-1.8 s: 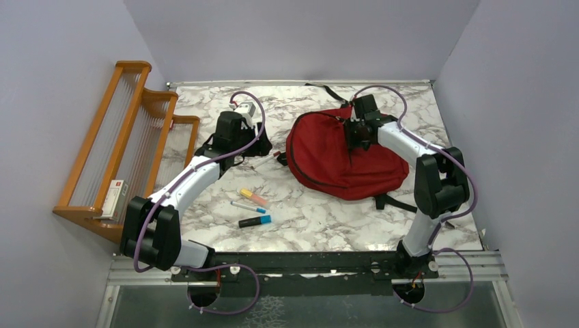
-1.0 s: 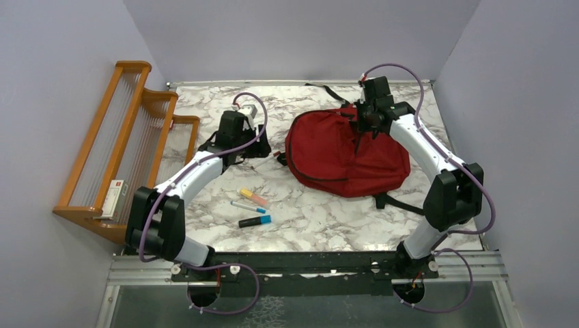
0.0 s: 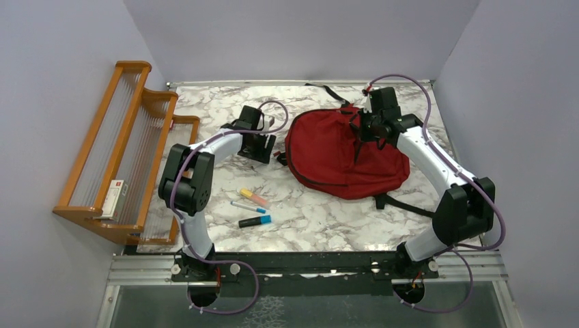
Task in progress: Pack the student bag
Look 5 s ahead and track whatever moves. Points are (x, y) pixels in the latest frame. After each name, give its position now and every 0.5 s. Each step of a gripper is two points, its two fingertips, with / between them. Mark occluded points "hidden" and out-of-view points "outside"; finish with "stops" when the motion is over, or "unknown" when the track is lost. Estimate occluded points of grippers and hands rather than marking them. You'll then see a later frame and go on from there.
white pen with red tip: (264, 160) (264, 160) (263, 156) (285, 148) (319, 144) (341, 145) (354, 146) hidden hidden hidden hidden
robot's left gripper: (254, 157)/(269, 162) (258, 159)/(266, 162) (263, 161)/(264, 162) (274, 139)/(275, 139) (326, 151)/(328, 151) (343, 149)/(344, 149) (355, 146)/(356, 146) (369, 143)/(370, 143) (366, 149)/(375, 147) (360, 147)/(370, 147) (332, 155)/(342, 158)

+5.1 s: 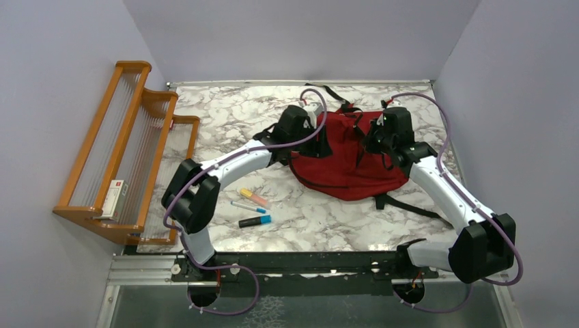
robot's left gripper: (321, 151)/(332, 153) (335, 136)/(346, 138) (348, 147)/(359, 149) (351, 151)/(361, 153) (353, 153)/(353, 153) (347, 146)/(347, 146) (326, 154)/(326, 154) (320, 147)/(325, 148) (308, 141)/(318, 143) (255, 170)/(268, 165) (246, 184)/(261, 175)
robot's right gripper: (363, 142)/(363, 142) (372, 145)/(372, 145) stops

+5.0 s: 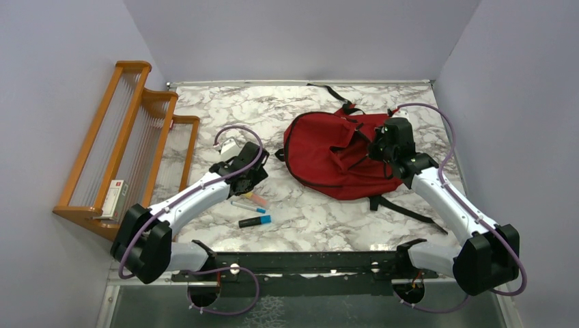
orange highlighter with yellow cap: (254, 197) (254, 197) (254, 197) (269, 190) (270, 190) (272, 191) (285, 182) (315, 157) (342, 142) (353, 140) (357, 142)
robot's left gripper: (246, 184)/(261, 175) (247, 196)/(259, 185) (250, 199)/(260, 190) (267, 188)/(271, 186) (269, 188)/(274, 187) (269, 188)/(274, 187) (279, 175)/(283, 175) (312, 142)/(317, 143) (344, 137)/(347, 138) (355, 134)/(359, 135) (359, 136)/(363, 137)

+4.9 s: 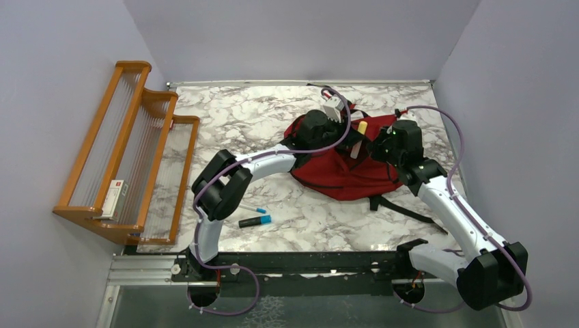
orange highlighter with yellow cap: (358, 140) (353, 151) (357, 152) hidden hidden hidden (362, 159) stops
white pen with blue cap: (248, 207) (248, 207) (248, 207) (248, 207) (248, 207) (248, 207) (248, 207) (248, 207) (248, 208) (248, 210) (253, 184)
robot's left gripper: (359, 134)/(363, 136) (353, 147)/(357, 149) (360, 149)/(363, 151) (359, 150)/(367, 152) (341, 145)/(349, 147) (301, 147)/(312, 149) (249, 191)/(261, 183) (238, 210)/(249, 200) (238, 210)/(245, 203) (242, 203)/(243, 202) (246, 179)/(246, 179)

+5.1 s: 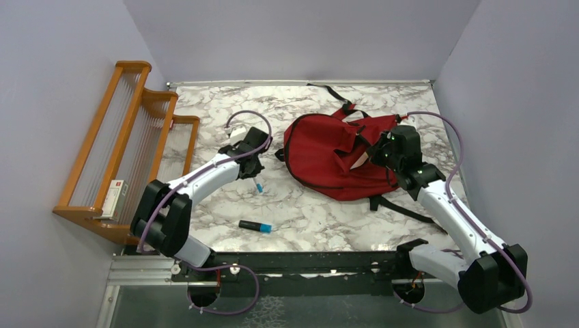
white pen with blue cap: (254, 178) (319, 146) (341, 140) (345, 142) (349, 144) (352, 147) (358, 144) hidden (359, 146) stops
robot's left gripper: (252, 170)/(253, 170) (319, 136)/(320, 136) (344, 132)/(345, 133) (347, 135)/(347, 135) (352, 138)/(352, 138) (353, 142)/(354, 143) (362, 134)/(362, 134) (356, 140)/(362, 140) (345, 128)/(351, 128) (299, 143)/(309, 144) (248, 180)/(263, 173)
robot's right gripper: (370, 150)/(370, 150) (371, 148)/(371, 148) (367, 151)/(367, 151) (362, 145)/(362, 145) (362, 139)/(362, 139) (363, 138)/(363, 138) (364, 137)/(364, 137) (364, 138)/(364, 138) (365, 138)/(365, 138) (365, 141)/(365, 141) (367, 145)/(367, 145)

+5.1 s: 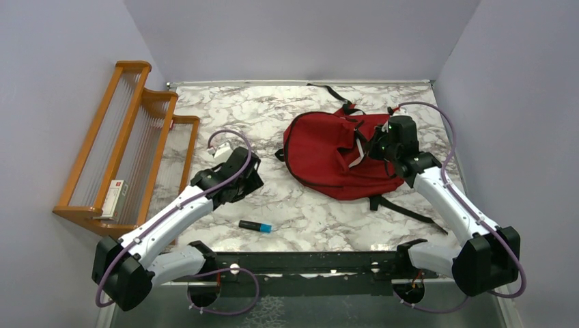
black highlighter with blue cap: (255, 227) (255, 227) (255, 226) (258, 225) (263, 223) (264, 222) (264, 222) (284, 192) (304, 161) (325, 139) (348, 144)
robot's left gripper: (244, 191)/(259, 182) (235, 228)/(251, 213) (244, 230)/(259, 215) (254, 224)/(267, 214) (260, 221)/(268, 215) (260, 220)/(269, 217) (260, 221)/(268, 219) (261, 204)/(267, 203) (292, 160)/(297, 159) (328, 131)/(332, 131) (353, 137)/(357, 137)

